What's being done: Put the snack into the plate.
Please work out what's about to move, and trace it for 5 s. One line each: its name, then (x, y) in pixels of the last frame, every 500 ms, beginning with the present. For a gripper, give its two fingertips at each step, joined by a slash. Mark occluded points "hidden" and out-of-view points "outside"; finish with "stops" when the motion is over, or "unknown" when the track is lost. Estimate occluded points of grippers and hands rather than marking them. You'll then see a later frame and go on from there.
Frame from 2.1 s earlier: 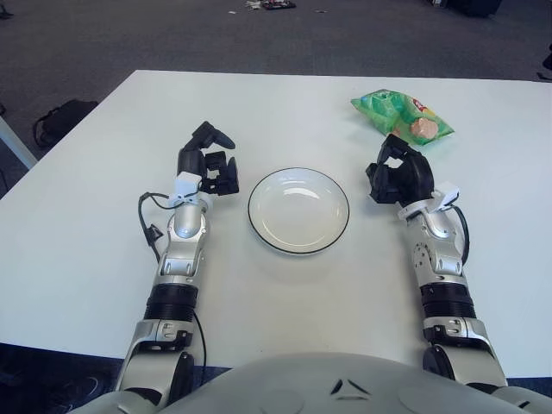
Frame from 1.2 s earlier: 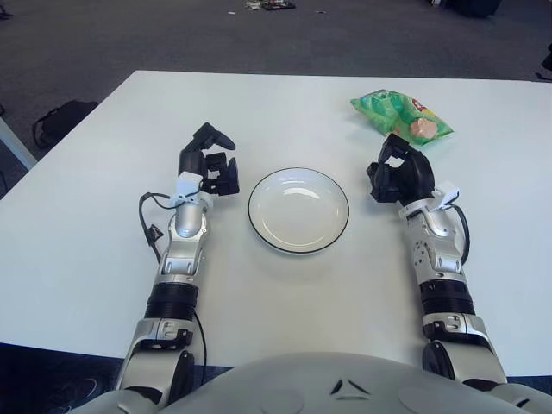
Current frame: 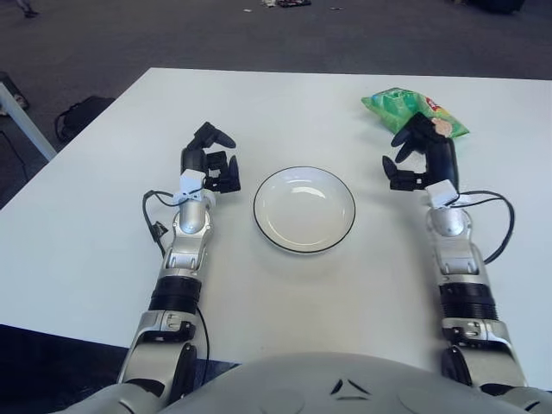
right gripper: (385, 157)/(392, 145) (413, 135)/(425, 118) (430, 117)/(448, 95) (434, 106)/(452, 78) (432, 108)/(449, 78) (421, 111)/(437, 83) (410, 114)/(424, 89) (400, 118)/(412, 96) (392, 127)/(403, 106) (395, 133)/(405, 109) (405, 144)/(410, 112)

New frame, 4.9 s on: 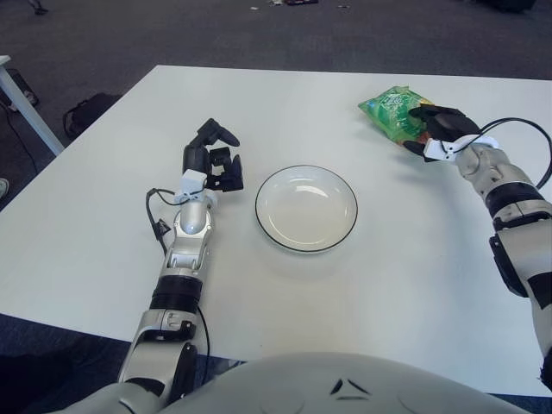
green chip bag: (408, 119) (411, 122) (412, 123) (412, 123) (412, 123) (413, 122) (414, 120) (419, 120) (425, 121) (432, 122) (426, 135)
right gripper: (404, 143)/(409, 112) (412, 149)/(414, 110) (414, 144)/(418, 103) (411, 133)/(420, 92) (409, 122)/(422, 81) (399, 130)/(411, 93) (389, 137)/(399, 106) (386, 142)/(397, 111) (389, 145)/(401, 113) (392, 148)/(405, 115) (396, 159)/(399, 122)

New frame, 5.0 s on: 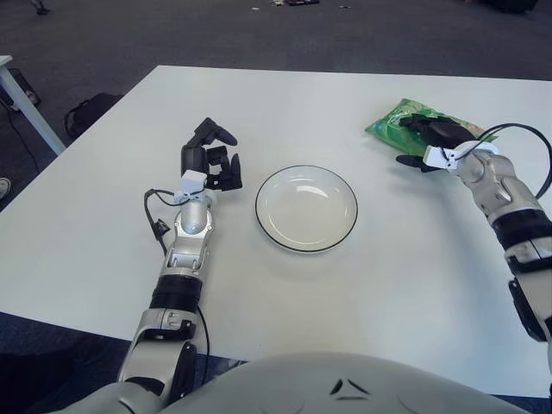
green chip bag: (426, 135) (428, 160) (429, 161) (431, 163) (431, 163) (431, 162) (430, 158) (431, 153) (431, 149) (432, 145) (411, 144)
right gripper: (396, 159)/(399, 122) (406, 180)/(401, 136) (412, 168)/(410, 124) (417, 156)/(420, 111) (418, 158)/(420, 114) (415, 168)/(415, 125) (411, 167)/(414, 126) (412, 160)/(417, 122) (414, 159)/(420, 123) (417, 157)/(423, 123) (400, 155)/(402, 120)

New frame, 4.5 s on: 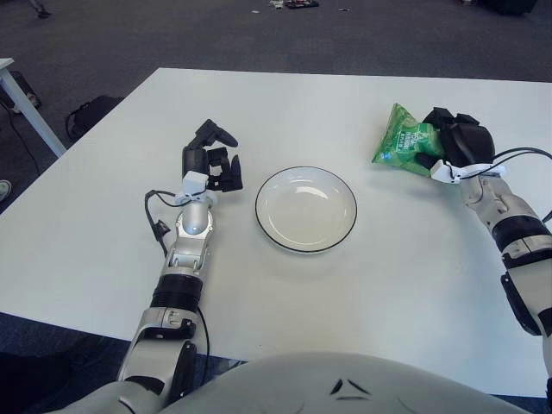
green chip bag: (432, 145) (411, 144) (390, 143) (369, 141) (329, 135) (302, 152) (293, 173) (290, 190) (298, 197) stops
right gripper: (417, 157)/(423, 123) (400, 155)/(402, 120) (383, 154)/(381, 116) (366, 152)/(360, 112) (333, 147)/(319, 103) (311, 160)/(291, 119) (307, 177)/(280, 143) (306, 193)/(275, 164) (310, 207)/(278, 175) (318, 213)/(273, 174) (340, 201)/(273, 145)

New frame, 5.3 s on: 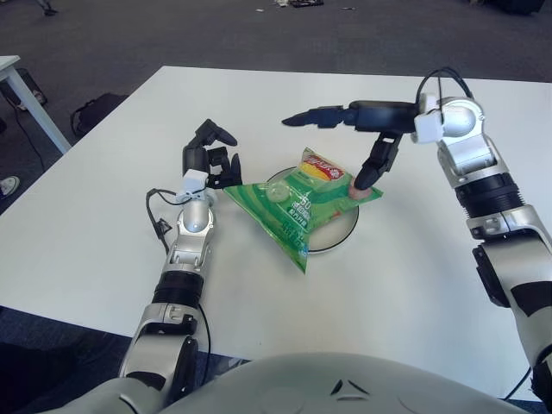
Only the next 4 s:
right gripper: (356, 187)/(282, 122) (361, 179)/(316, 116) (356, 172)/(348, 120) (367, 163)/(370, 141) (382, 149)/(383, 145) (376, 157)/(382, 149) (377, 162)/(385, 150) (388, 161)/(394, 150) (399, 161)/(402, 153)

